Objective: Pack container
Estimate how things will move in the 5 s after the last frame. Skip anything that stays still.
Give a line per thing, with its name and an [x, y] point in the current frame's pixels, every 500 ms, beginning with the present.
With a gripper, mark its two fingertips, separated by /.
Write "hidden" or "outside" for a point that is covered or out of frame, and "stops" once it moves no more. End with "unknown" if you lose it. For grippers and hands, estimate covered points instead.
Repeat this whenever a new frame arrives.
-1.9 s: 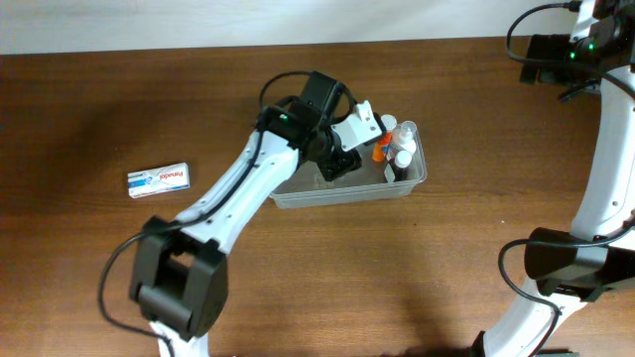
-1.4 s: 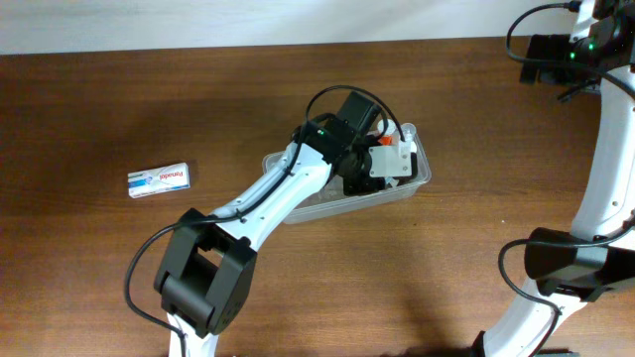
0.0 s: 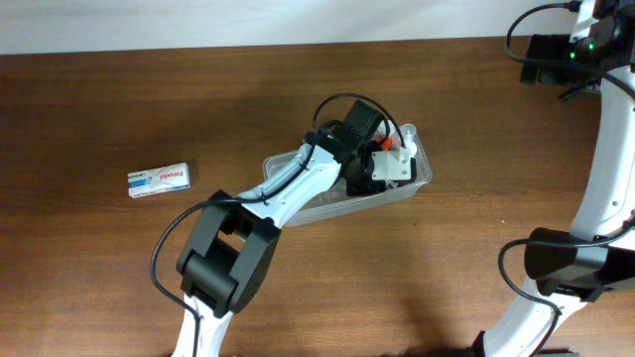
robot's left gripper: [386, 170]/[386, 188] [387, 168]/[387, 186] [387, 166]/[387, 188] [387, 165]/[388, 189] [382, 158]/[387, 182] [348, 159]/[348, 159] [331, 174]/[331, 174] [326, 178]/[326, 178] [329, 180]/[329, 180] [340, 179]/[340, 179] [345, 181]/[345, 181]

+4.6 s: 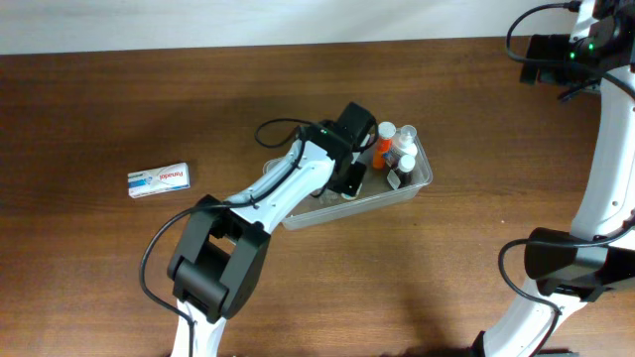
small pale jar: [350, 190] [353, 191] [355, 191] [356, 189] [366, 191] [374, 191] [382, 191] stops
robot's left gripper: [342, 181]/[342, 181] [346, 180]/[346, 180] [346, 184]/[346, 184] [333, 193]/[333, 193] [351, 191]/[351, 191] [364, 189]/[364, 189] [373, 190]/[373, 190] [377, 188]/[377, 188] [365, 181]/[365, 181] [327, 174]/[327, 174] [300, 166]/[300, 166]

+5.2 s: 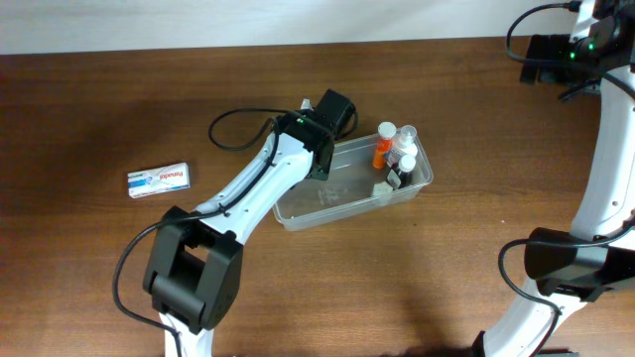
clear plastic container: [349, 179] [344, 169] stops
robot's left gripper: [296, 162]/[297, 162] [279, 143]/[279, 143] [260, 132]/[289, 138] [170, 122]/[226, 120] [105, 149]/[161, 147] [137, 152]/[177, 178] [148, 142]/[172, 180] [156, 151]/[177, 187] [160, 158]/[181, 193] [166, 168]/[183, 194] [174, 179]/[191, 184]

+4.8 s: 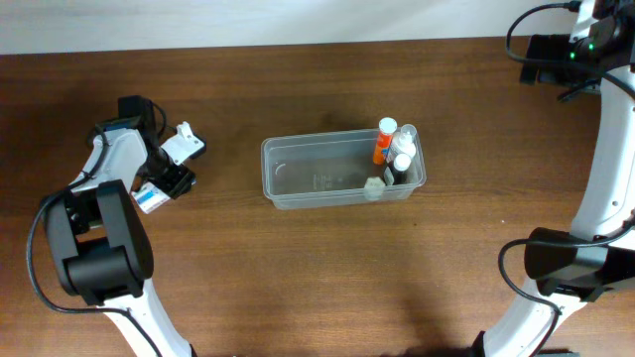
white Panadol box: [163, 188] [174, 191] [188, 167] [242, 149] [291, 154] [315, 168] [316, 173] stops
robot's left gripper: [171, 174]/[190, 189] [175, 181]/[191, 181] [182, 171]/[199, 171] [251, 124]/[265, 134] [320, 143]/[327, 161] [326, 162]/[331, 177] [326, 158]/[331, 178] [321, 153]/[327, 174] [269, 114]/[307, 161] [244, 147]/[287, 193] [262, 150]/[303, 189]

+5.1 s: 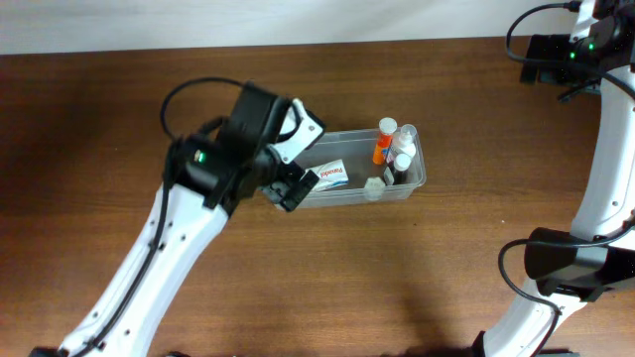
robot's left gripper: [263, 146]/[304, 184] [208, 167]/[257, 192] [182, 200]/[237, 220] [184, 213]/[238, 230] [178, 222]/[232, 235] stops
robot's right gripper: [528, 71]/[588, 80] [528, 71]/[588, 80] [528, 71]/[588, 80] [528, 71]/[588, 80] [528, 71]/[588, 80] [528, 71]/[588, 80] [527, 71]/[588, 80] [521, 57]/[592, 62] [548, 148]/outside [505, 155]/[578, 155] [470, 201]/[532, 196]

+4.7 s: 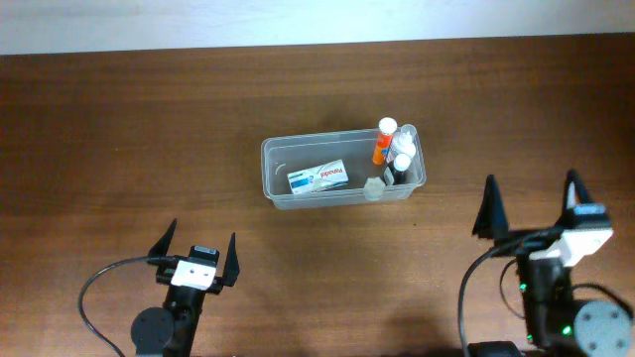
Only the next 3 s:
robot's right gripper: [490, 175]/[559, 171] [463, 205]/[522, 200] [452, 206]/[508, 200] [437, 219]/[487, 212] stops

